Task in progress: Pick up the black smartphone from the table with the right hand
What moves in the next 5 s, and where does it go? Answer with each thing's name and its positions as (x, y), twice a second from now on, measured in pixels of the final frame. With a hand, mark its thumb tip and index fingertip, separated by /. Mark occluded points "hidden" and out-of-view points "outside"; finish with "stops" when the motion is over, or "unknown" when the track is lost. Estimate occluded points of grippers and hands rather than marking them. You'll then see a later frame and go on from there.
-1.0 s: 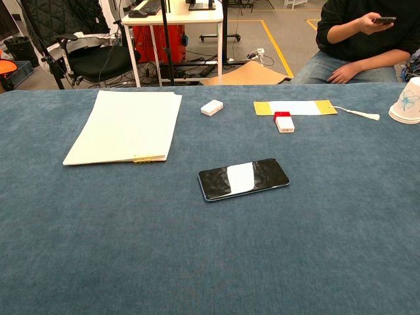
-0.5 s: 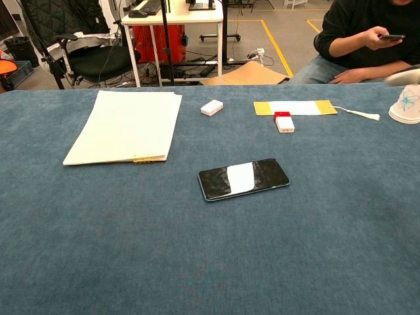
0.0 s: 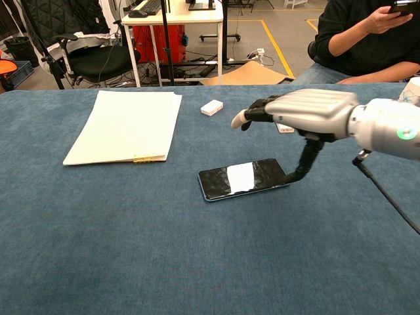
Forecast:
black smartphone with light blue back: (243, 179) (243, 179) (243, 179) (245, 181) (240, 179) (228, 158) (231, 141) (240, 164) (246, 178) (249, 188) (249, 188)
five-fingered robot hand: (278, 183)/(233, 126) (260, 192)/(216, 151) (257, 197)/(213, 161) (254, 199)/(212, 169) (245, 198)/(208, 165) (227, 173)/(205, 132) (224, 137)/(218, 114) (235, 150)/(225, 143) (255, 151)/(246, 133) (305, 111)/(291, 83) (400, 68)/(379, 40)
human hand on the left: (345, 79)/(335, 85) (315, 66)/(304, 72) (314, 65)/(303, 71) (315, 66)/(304, 72) (315, 66)/(304, 72) (316, 66)/(306, 72) (317, 66)/(306, 72) (317, 66)/(306, 72) (317, 66)/(306, 72) (321, 67)/(309, 73) (335, 74)/(324, 79)
human hand on the right: (390, 8)/(400, 13) (382, 0)/(398, 1) (373, 3)/(387, 3) (372, 5)/(385, 5) (374, 6)/(387, 7) (373, 9)/(387, 11) (371, 15)/(385, 19) (375, 11)/(387, 17) (374, 13)/(385, 20) (379, 15)/(390, 21) (385, 13)/(396, 19)

